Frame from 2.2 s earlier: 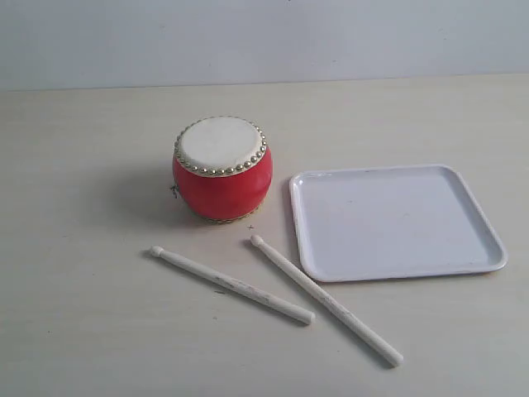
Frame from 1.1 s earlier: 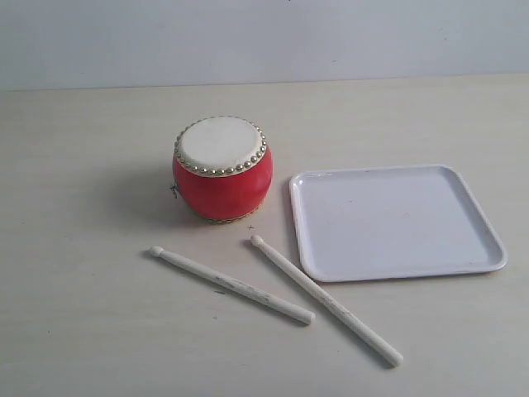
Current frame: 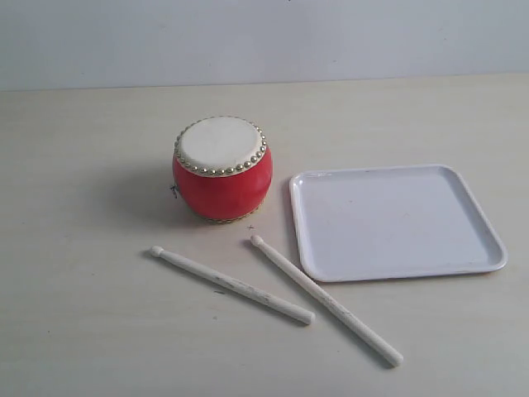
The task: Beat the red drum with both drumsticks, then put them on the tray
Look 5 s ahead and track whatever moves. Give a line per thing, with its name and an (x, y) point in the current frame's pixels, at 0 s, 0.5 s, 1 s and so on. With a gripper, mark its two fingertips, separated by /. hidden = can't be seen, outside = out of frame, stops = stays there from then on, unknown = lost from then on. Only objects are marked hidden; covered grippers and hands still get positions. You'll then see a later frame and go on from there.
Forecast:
robot's left gripper: outside outside outside outside outside outside outside outside outside (157, 65)/(157, 65) (187, 111)/(188, 111)

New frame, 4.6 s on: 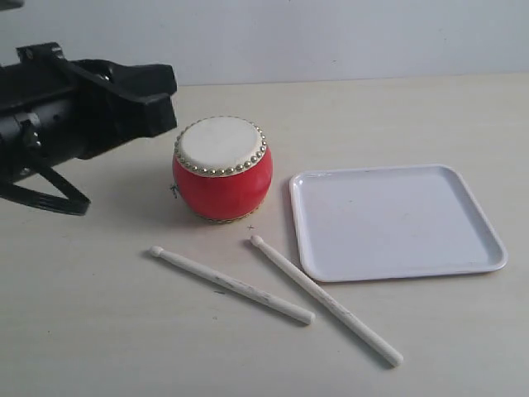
robot's left gripper: (173, 80)/(173, 80) (194, 112)/(195, 112) (188, 174)/(189, 174) (202, 189)/(202, 189) (226, 224)/(227, 223) (240, 234)/(241, 233) (226, 195)/(227, 195) (411, 213)/(412, 213) (428, 212)/(429, 211) (263, 283)/(264, 283) (229, 305)/(230, 304)

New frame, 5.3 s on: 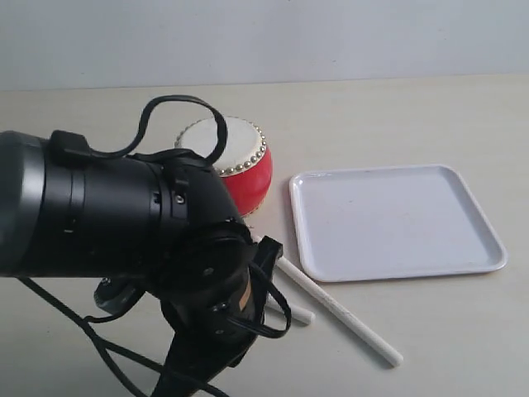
white wooden drumstick: (233, 285) (233, 285) (233, 285) (232, 288) (228, 291) (224, 286) (202, 222) (166, 121) (181, 96) hidden hidden
robot's left gripper: (234, 352)/(235, 352) (238, 309)/(254, 281) (230, 296)/(244, 269) (238, 313)/(251, 287) (243, 317)/(256, 292) (244, 314)/(251, 301) (200, 247)/(210, 235) (159, 168)/(174, 158) (179, 124)/(197, 117) (194, 116)/(212, 110) (332, 65)/(352, 54)

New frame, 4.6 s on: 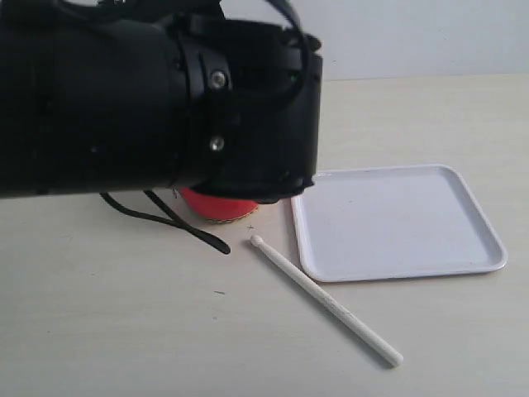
white wooden drumstick: hidden (341, 18) (315, 75) (284, 140) (283, 153) (310, 148) (346, 138) (384, 129) (314, 103) (236, 76) (160, 61)
robot's left gripper: (200, 117)/(218, 110) (338, 45)/(358, 34) (310, 84)/(329, 75) (279, 177)/(296, 170) (281, 183)/(298, 176) (298, 176)/(315, 171) (315, 162)/(331, 171) (349, 147)/(360, 162) (416, 100)/(434, 112) (305, 51)/(323, 58) (149, 82)/(164, 81)

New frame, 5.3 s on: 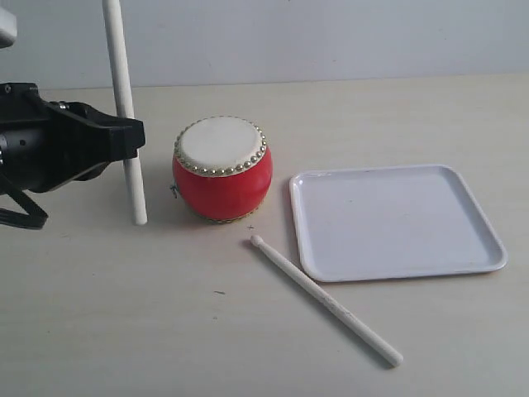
white wooden drumstick: (124, 101) (124, 109) (126, 121) (127, 122) (127, 122) (127, 122) (127, 122) (127, 123) (127, 125) (127, 129) (127, 133)
robot's left gripper: (126, 132)/(141, 132) (126, 142)/(141, 142) (125, 156)/(140, 157) (125, 156)/(139, 159) (124, 157)/(139, 160) (124, 157)/(139, 160) (124, 157)/(139, 160) (124, 157)/(139, 160) (124, 159)/(139, 162) (123, 164)/(138, 167) (122, 170)/(137, 173)
robot's right gripper: outside outside outside outside (464, 116)/(464, 116) (333, 242)/(333, 242) (286, 306)/(286, 306) (319, 303)/(331, 293) (324, 324)/(343, 303) stops

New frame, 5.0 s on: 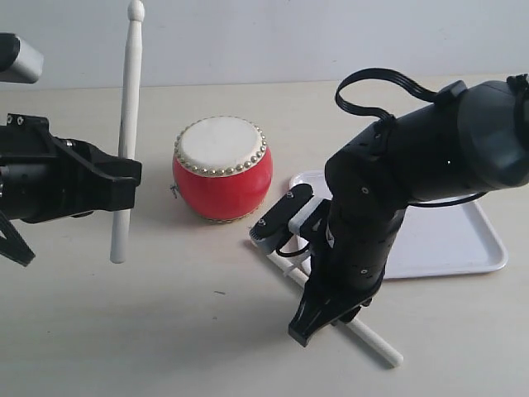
white wooden drumstick: (127, 133) (127, 136) (129, 142) (133, 148) (123, 155) (103, 163) (83, 171) (75, 172) (84, 166) (95, 165) (103, 165)
white wooden drumstick: (327, 301) (327, 301) (325, 299) (319, 294) (322, 251) (331, 183) (340, 115) (328, 139) (315, 143) (312, 135) (319, 131)
robot's left gripper: (122, 170)/(137, 173) (122, 172)/(137, 175) (122, 176)/(136, 179) (120, 184)/(134, 191) (119, 182)/(131, 194) (69, 186)/(82, 194) (66, 184)/(79, 192) (59, 190)/(71, 198) (64, 173)/(76, 181) (83, 183)/(93, 192) (87, 168)/(97, 179)
robot's right gripper: (324, 322)/(341, 301) (325, 323)/(342, 302) (328, 329)/(340, 314) (328, 332)/(337, 321) (295, 247)/(305, 237) (295, 190)/(306, 179) (357, 141)/(365, 127) (328, 154)/(337, 142) (329, 160)/(335, 147) (331, 149)/(334, 135) (337, 148)/(340, 134)

